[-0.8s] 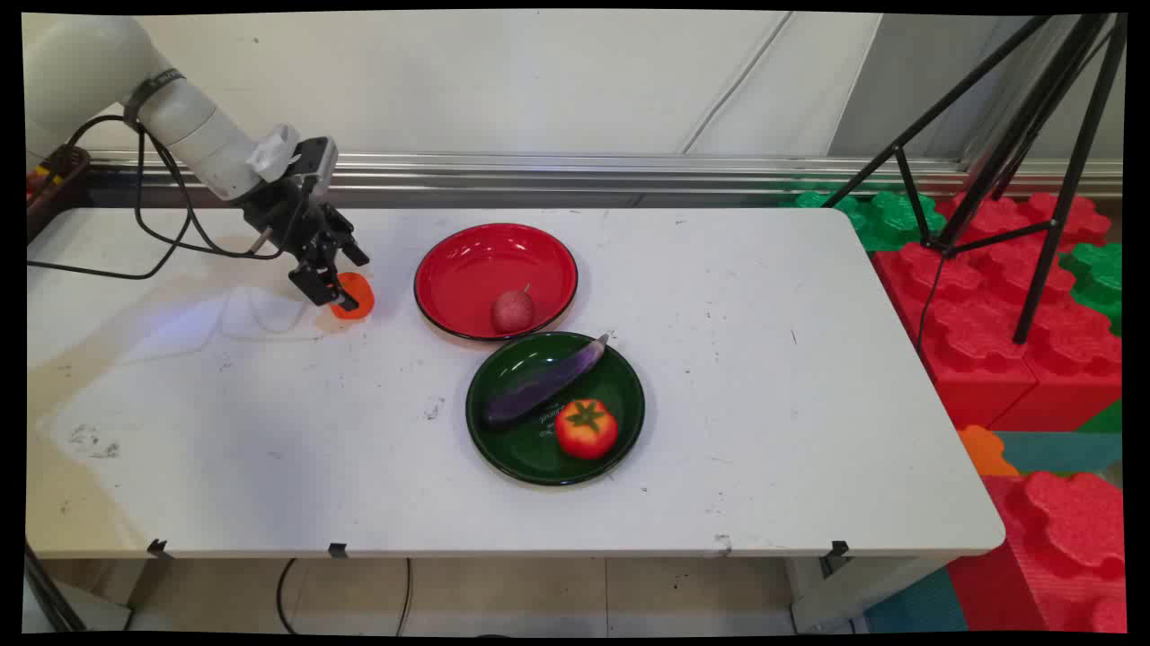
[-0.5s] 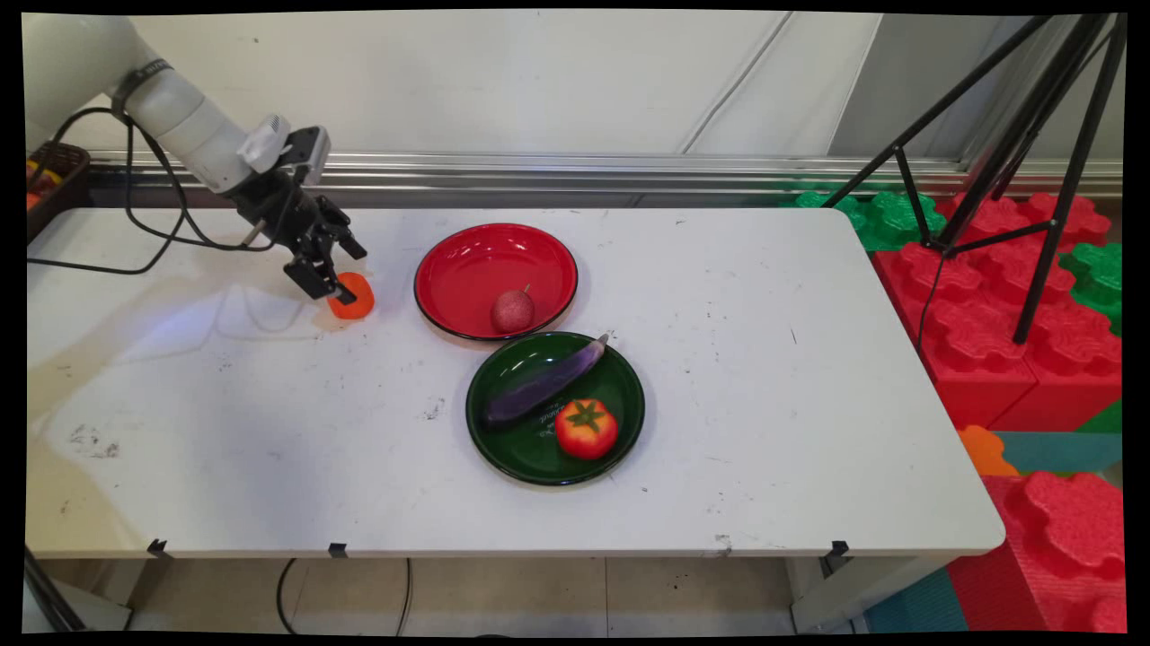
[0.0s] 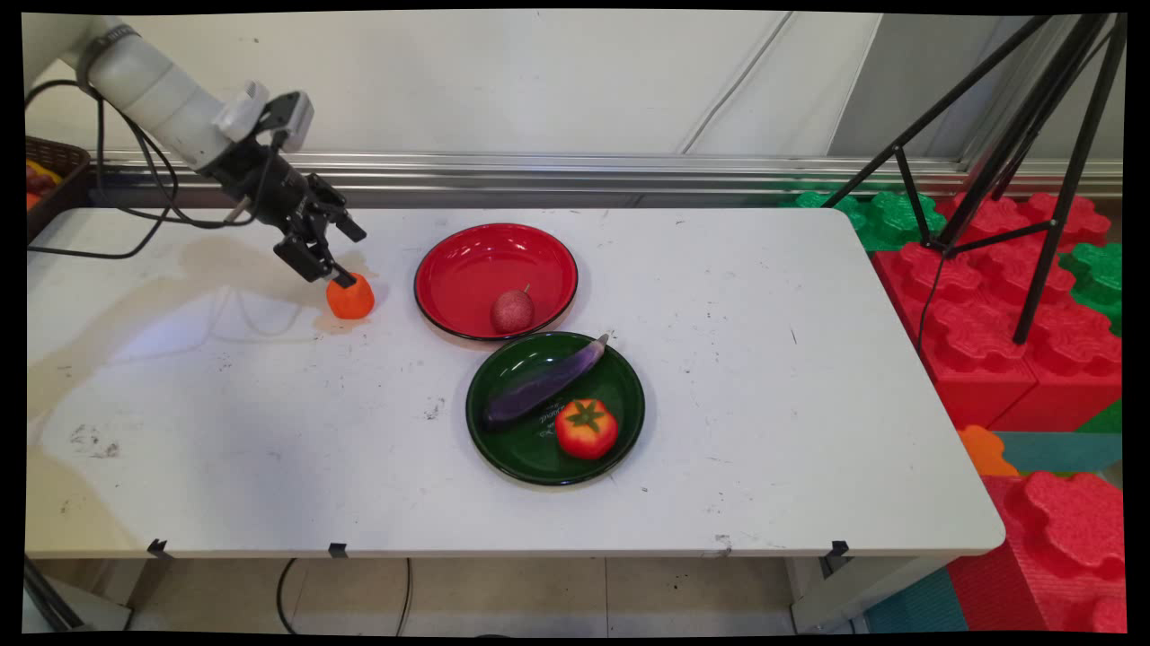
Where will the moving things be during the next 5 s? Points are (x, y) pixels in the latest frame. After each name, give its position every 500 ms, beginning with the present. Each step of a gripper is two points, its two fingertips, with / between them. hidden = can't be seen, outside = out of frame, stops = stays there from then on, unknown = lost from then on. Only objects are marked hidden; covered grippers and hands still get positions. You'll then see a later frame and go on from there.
black robot gripper: (350, 284)/(363, 237) (357, 270)/(368, 223) (372, 280)/(385, 230) (403, 315)/(414, 261) (444, 356)/(449, 300) (483, 397)/(481, 339) (509, 424)/(505, 364) (520, 426)/(515, 373) (530, 426)/(523, 381) (530, 414)/(525, 383) (530, 404)/(526, 371)

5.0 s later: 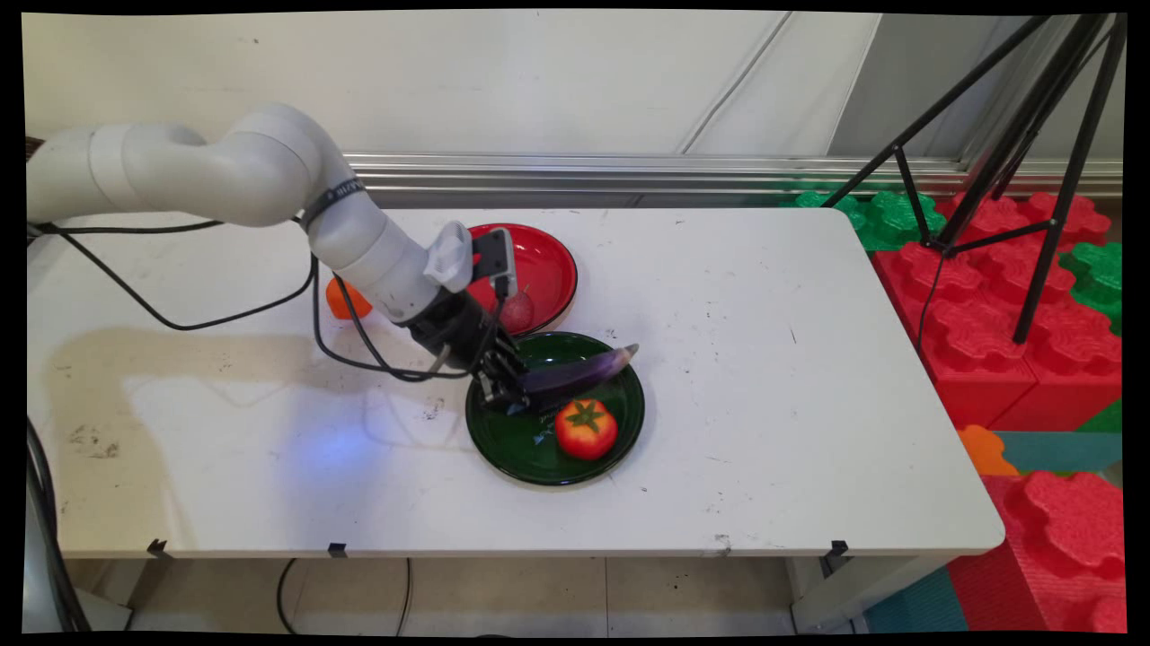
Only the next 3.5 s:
purple eggplant: (564, 377) (554, 348) (519, 325) (457, 320) (410, 328) (364, 338) (345, 354) (344, 369)
black robot gripper: (530, 404)/(526, 371) (513, 378)/(510, 343) (476, 359)/(473, 319) (414, 349)/(415, 309) (369, 356)/(371, 318) (325, 363)/(327, 329) (308, 379)/(309, 345) (306, 395)/(310, 350)

